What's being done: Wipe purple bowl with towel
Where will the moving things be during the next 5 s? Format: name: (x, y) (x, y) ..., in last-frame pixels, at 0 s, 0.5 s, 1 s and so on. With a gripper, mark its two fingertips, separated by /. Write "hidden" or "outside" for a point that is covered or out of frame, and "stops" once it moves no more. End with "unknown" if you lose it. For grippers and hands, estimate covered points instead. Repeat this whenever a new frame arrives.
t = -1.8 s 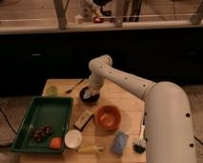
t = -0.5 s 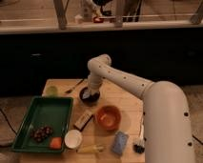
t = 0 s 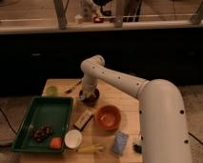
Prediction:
small light blue towel: (84, 96) (88, 100) (92, 98) (89, 97) (87, 98) (91, 101) (91, 97) (88, 97) (88, 99) (91, 101) (89, 100)
dark purple bowl: (89, 96) (88, 96) (92, 98) stops
robot's right gripper: (87, 98)/(86, 97) (94, 102)/(93, 101) (100, 98)/(99, 97) (93, 94)/(92, 93) (89, 98)/(87, 97) (98, 102)/(97, 101) (97, 96)/(96, 95) (90, 94)/(89, 93) (91, 100)/(90, 99) (100, 100)/(99, 100) (99, 94)/(98, 93)

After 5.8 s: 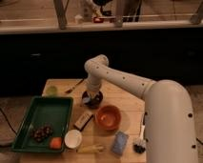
small light blue towel: (87, 100) (92, 98) (96, 96) (92, 96) (93, 101) (98, 101) (96, 98) (91, 99) (94, 103) (99, 101) (97, 97)
dark purple bowl: (93, 99) (94, 99) (96, 99) (96, 99) (96, 99) (96, 99) stops
robot's right gripper: (92, 99)/(91, 98) (101, 101)/(100, 100) (102, 95)/(101, 94) (95, 95)/(94, 94) (98, 101)/(97, 100) (105, 101)/(104, 100) (101, 96)/(100, 95) (95, 99)/(94, 98) (99, 103)/(98, 102) (105, 100)/(104, 99) (103, 97)/(102, 96)

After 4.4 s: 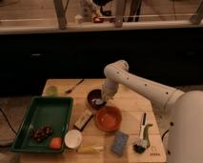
small light blue towel: (99, 101) (97, 97) stops
robot's right gripper: (105, 101)/(104, 100) (103, 97)/(102, 96) stops

